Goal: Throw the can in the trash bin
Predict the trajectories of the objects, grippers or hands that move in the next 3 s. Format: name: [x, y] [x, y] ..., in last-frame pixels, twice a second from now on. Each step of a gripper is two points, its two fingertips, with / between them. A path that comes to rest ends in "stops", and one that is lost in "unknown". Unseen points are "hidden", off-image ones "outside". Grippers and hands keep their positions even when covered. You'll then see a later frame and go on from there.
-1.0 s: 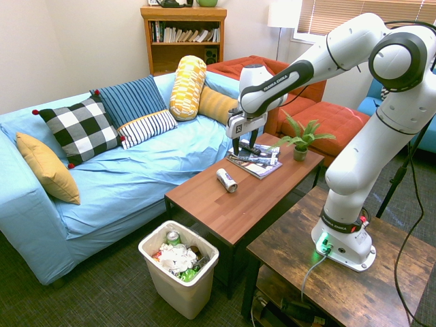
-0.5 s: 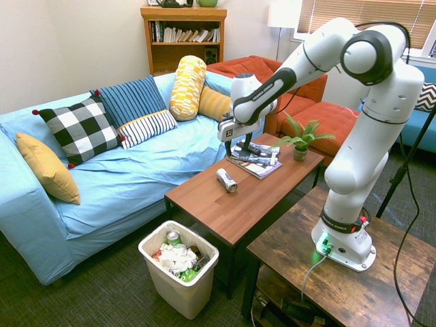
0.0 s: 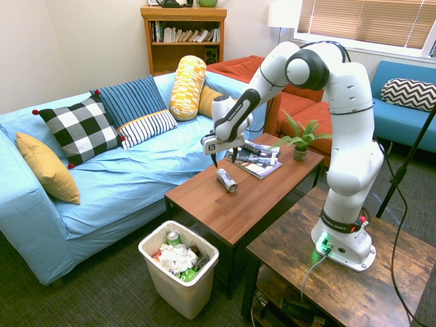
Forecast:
silver drink can: [226, 181] [226, 181] [226, 181] [227, 180] [227, 178] [198, 193] [187, 219]
robot gripper: [217, 168]/[233, 162] [218, 178]/[234, 173] [219, 182]/[234, 177] [220, 181]/[233, 176] [222, 179]/[231, 176] [193, 194]/[200, 189] [182, 221]/[188, 214]

